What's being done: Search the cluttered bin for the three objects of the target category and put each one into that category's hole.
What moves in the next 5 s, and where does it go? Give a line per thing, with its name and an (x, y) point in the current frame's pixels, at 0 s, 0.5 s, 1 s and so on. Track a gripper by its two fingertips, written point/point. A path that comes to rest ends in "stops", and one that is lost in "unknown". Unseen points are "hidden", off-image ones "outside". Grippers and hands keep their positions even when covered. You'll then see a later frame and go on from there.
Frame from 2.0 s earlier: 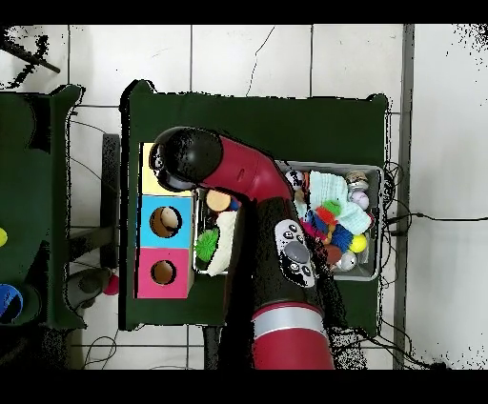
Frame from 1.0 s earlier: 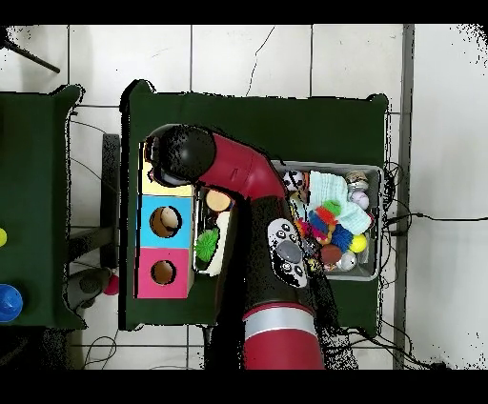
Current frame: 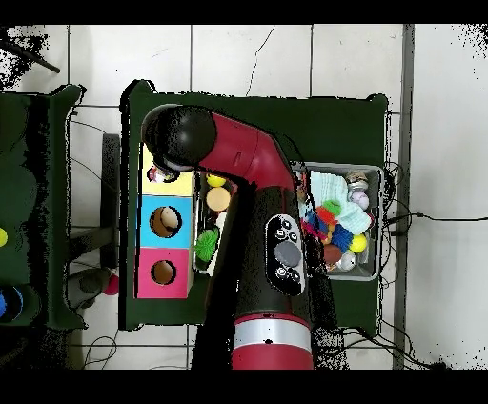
robot gripper: (165, 159)/(191, 159) (165, 158)/(191, 158) (165, 158)/(191, 158) (165, 158)/(191, 158) (165, 158)/(191, 158) (165, 158)/(191, 158) (171, 159)/(198, 159) (186, 160)/(214, 160) (194, 163)/(222, 163) (186, 170)/(212, 170) (180, 172)/(206, 172)

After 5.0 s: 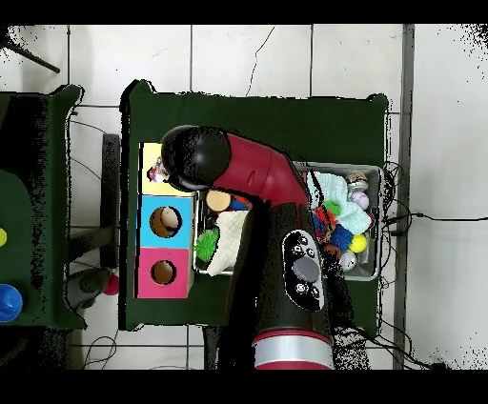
robot gripper: (180, 172)/(206, 172) (174, 172)/(200, 172) (169, 172)/(195, 172) (166, 172)/(192, 172) (165, 171)/(191, 171) (167, 173)/(192, 173) (168, 175)/(190, 175) (165, 177)/(184, 177) (157, 177)/(172, 177) (151, 174)/(163, 174) (157, 171)/(166, 171)

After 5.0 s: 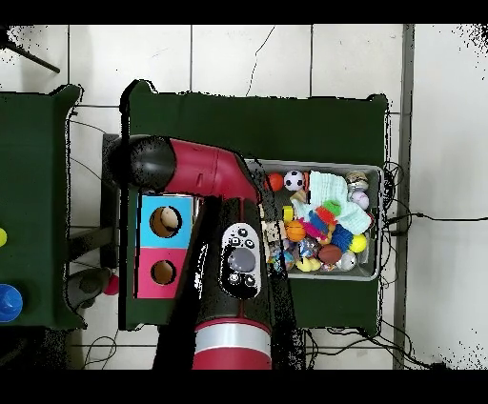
robot gripper: (157, 171)/(166, 171) (160, 170)/(169, 170) (160, 170)/(169, 170) (160, 167)/(169, 167) (160, 165)/(169, 165) (159, 167)/(168, 167) (159, 168)/(168, 168) (160, 169)/(169, 169) (150, 172)/(159, 172) (141, 177)/(150, 177) (146, 178)/(155, 178)

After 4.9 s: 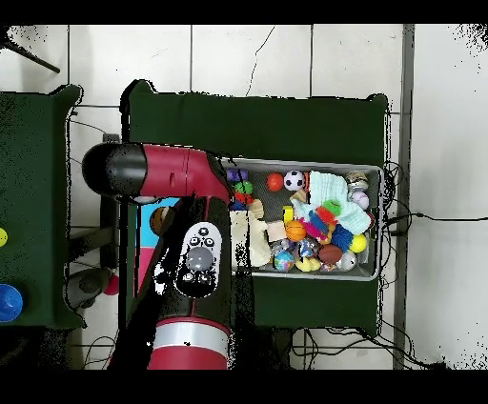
robot gripper: (145, 178)/(154, 178) (150, 178)/(159, 178) (152, 177)/(162, 177) (152, 176)/(162, 176) (152, 174)/(162, 174) (153, 174)/(162, 174) (154, 173)/(163, 173) (156, 171)/(165, 171) (156, 170)/(165, 170) (155, 168)/(164, 168) (153, 167)/(163, 167)

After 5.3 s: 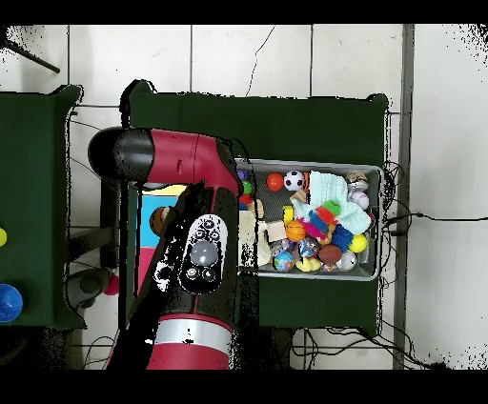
robot gripper: (152, 167)/(162, 167) (152, 167)/(162, 167) (153, 168)/(162, 168) (155, 169)/(164, 169) (156, 171)/(165, 171) (159, 172)/(169, 172) (159, 172)/(169, 172) (158, 172)/(167, 172) (154, 171)/(163, 171) (158, 170)/(167, 170) (171, 169)/(180, 169)

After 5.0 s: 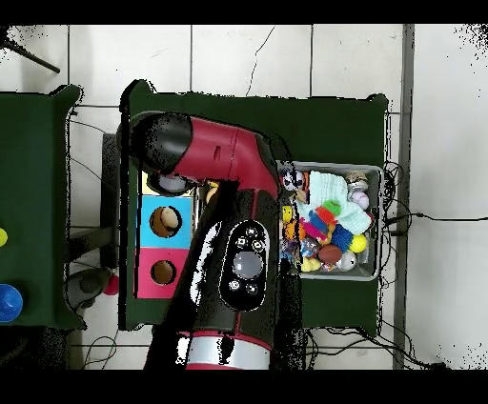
robot gripper: (171, 169)/(180, 169) (178, 163)/(188, 163) (173, 159)/(182, 159) (169, 160)/(178, 160) (167, 162)/(176, 162) (168, 165)/(177, 165) (159, 163)/(168, 163) (154, 162)/(164, 162) (158, 166)/(167, 166) (158, 170)/(167, 170) (152, 171)/(161, 171)

